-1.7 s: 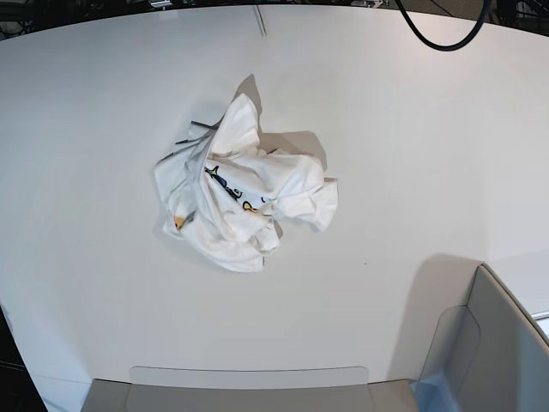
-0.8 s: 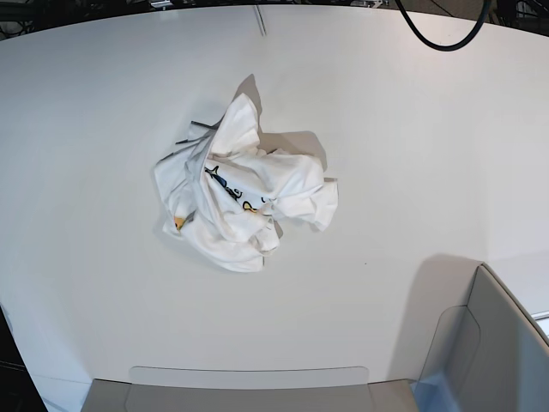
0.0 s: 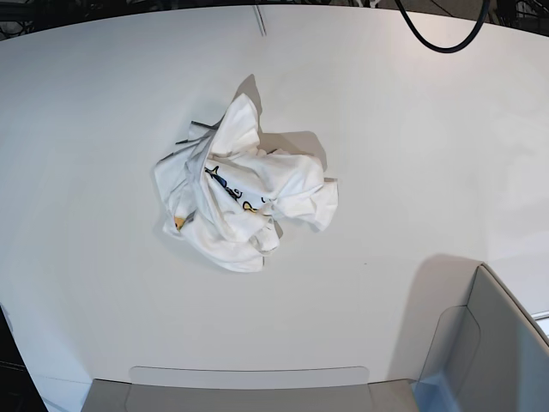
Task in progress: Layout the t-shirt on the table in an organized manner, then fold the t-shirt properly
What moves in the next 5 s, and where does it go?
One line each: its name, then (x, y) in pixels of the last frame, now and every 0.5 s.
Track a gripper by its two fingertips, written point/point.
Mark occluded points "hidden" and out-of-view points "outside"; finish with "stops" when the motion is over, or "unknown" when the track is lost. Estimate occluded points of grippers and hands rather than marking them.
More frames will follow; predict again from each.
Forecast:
robot's left gripper: outside outside outside outside outside (449, 40)/(439, 42) (448, 89)/(436, 91) (444, 91)/(433, 94) (442, 97)/(431, 100) (443, 98)/(432, 101) (445, 102)/(434, 104)
robot's right gripper: outside outside outside outside outside (167, 49)/(166, 50) (195, 89)/(175, 93) (237, 113)/(221, 114) (232, 127)/(216, 125) (242, 142)/(226, 139) (212, 143)/(212, 143)

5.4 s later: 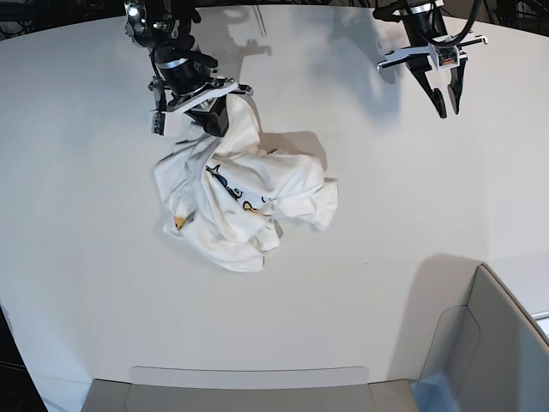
robot's left gripper: (445, 102)/(434, 104) (442, 99)/(431, 101) (440, 97)/(428, 99) (401, 102)/(389, 102) (394, 102)/(382, 102) (394, 101)/(382, 100) (393, 104)/(380, 104) (351, 123)/(339, 121) (300, 159)/(292, 152) (315, 155)/(309, 145) (314, 174)/(309, 164)
robot's right gripper: (217, 135)/(216, 135) (181, 144)/(181, 144) (85, 184)/(84, 183) (105, 164)/(99, 162) (124, 164)/(110, 165) (113, 189)/(100, 191) (136, 169)/(122, 172) (145, 174)/(130, 177) (150, 154)/(136, 157) (129, 148)/(115, 150) (130, 149)/(116, 150)

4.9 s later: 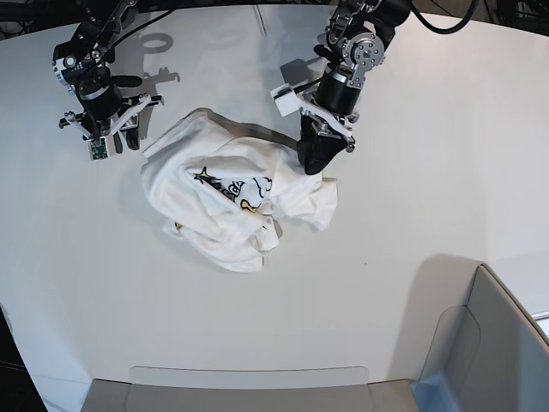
white printed t-shirt: (235, 188) (235, 189) (243, 202) (327, 219) (322, 208) (281, 193) (295, 191) (316, 195) (317, 197) (319, 198) (323, 202)
robot's left gripper: (315, 168)/(310, 158) (300, 180)/(297, 173) (339, 242)/(337, 241) (426, 256)/(424, 256) (218, 230)/(215, 228) (286, 204)/(273, 189) (452, 238)/(430, 232) (464, 195)/(443, 189) (486, 161)/(464, 157) (485, 156)/(463, 153) (485, 156)/(464, 153)
robot's right gripper: (130, 149)/(116, 151) (130, 148)/(116, 150) (130, 149)/(116, 150) (134, 153)/(120, 155) (134, 153)/(120, 155) (128, 156)/(114, 157) (131, 148)/(117, 149) (196, 158)/(182, 164) (310, 137)/(299, 150) (308, 137)/(298, 148) (309, 158)/(309, 158)

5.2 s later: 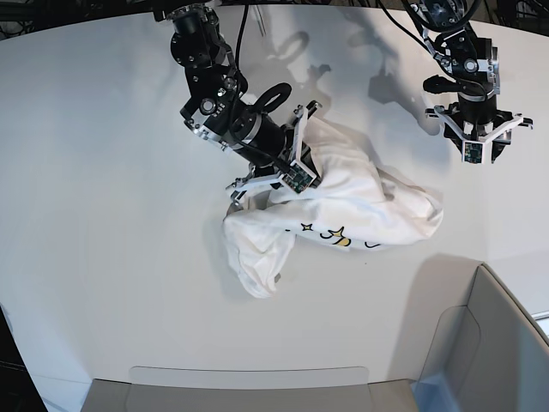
white printed t-shirt: (324, 203) (291, 210) (259, 214) (240, 203) (240, 203) (240, 203) (241, 203) (242, 207) (307, 216) (339, 216) (345, 214)
robot's left gripper: (485, 156)/(464, 153) (478, 149)/(457, 146) (472, 151)/(451, 147) (364, 130)/(343, 117) (320, 145)/(302, 126) (320, 154)/(303, 134) (308, 147)/(291, 128) (301, 140)/(298, 137) (449, 209)/(448, 209) (455, 175)/(442, 170) (483, 163)/(467, 160)
robot's right gripper: (309, 187)/(308, 188) (213, 277)/(213, 277) (56, 270)/(55, 270) (61, 206)/(61, 206) (65, 192)/(64, 192) (65, 186)/(65, 186) (67, 189)/(66, 188) (74, 193)/(73, 192) (77, 223)/(77, 222) (93, 212)/(92, 212) (245, 178)/(229, 190)

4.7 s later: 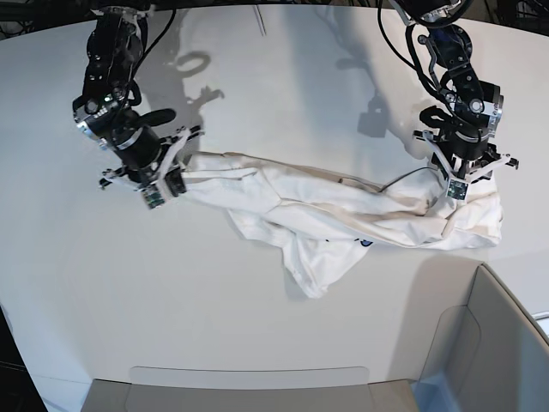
white printed t-shirt: (345, 214) (346, 214) (346, 214) (347, 214) (348, 214) (333, 212) (314, 210) (299, 208) stops
robot's left gripper: (460, 180)/(444, 174) (484, 164)/(468, 161) (484, 163)/(468, 160) (484, 163)/(468, 160) (478, 161)/(461, 158) (472, 164)/(456, 161) (423, 226)/(404, 213) (418, 236)/(407, 216) (435, 247)/(423, 229) (431, 240)/(420, 221) (411, 238)/(404, 226)
robot's right gripper: (167, 197)/(164, 197) (235, 187)/(218, 197) (225, 187)/(211, 199) (242, 182)/(230, 194) (232, 209)/(231, 209) (144, 212)/(144, 213) (144, 178)/(144, 178) (145, 174)/(145, 174) stops

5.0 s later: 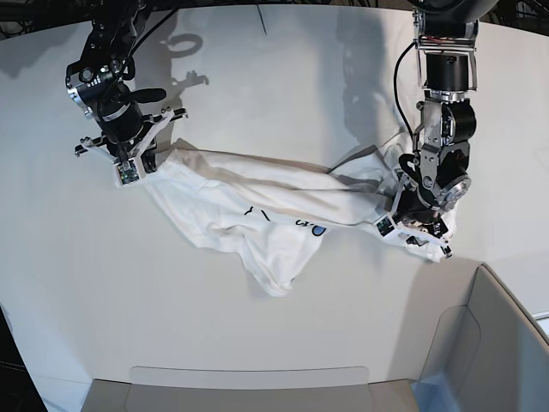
white printed t-shirt: (298, 208) (322, 228) (337, 242) (357, 218) (366, 207) (355, 192) (339, 176) (329, 166) stops
robot's left gripper: (411, 238)/(404, 226) (440, 263)/(439, 263) (528, 290)/(527, 290) (545, 211)/(544, 211) (512, 144)/(511, 144) (509, 137)/(509, 137) (508, 138)/(507, 138) (510, 147)/(509, 147) stops
robot's right gripper: (146, 172)/(145, 172) (138, 209)/(137, 209) (94, 325)/(93, 325) (95, 291)/(95, 291) (297, 194)/(286, 208) (323, 227)/(309, 237) (292, 195)/(278, 200) (258, 137)/(242, 144) (281, 215)/(265, 225) (284, 218)/(271, 229) (308, 220)/(295, 232)

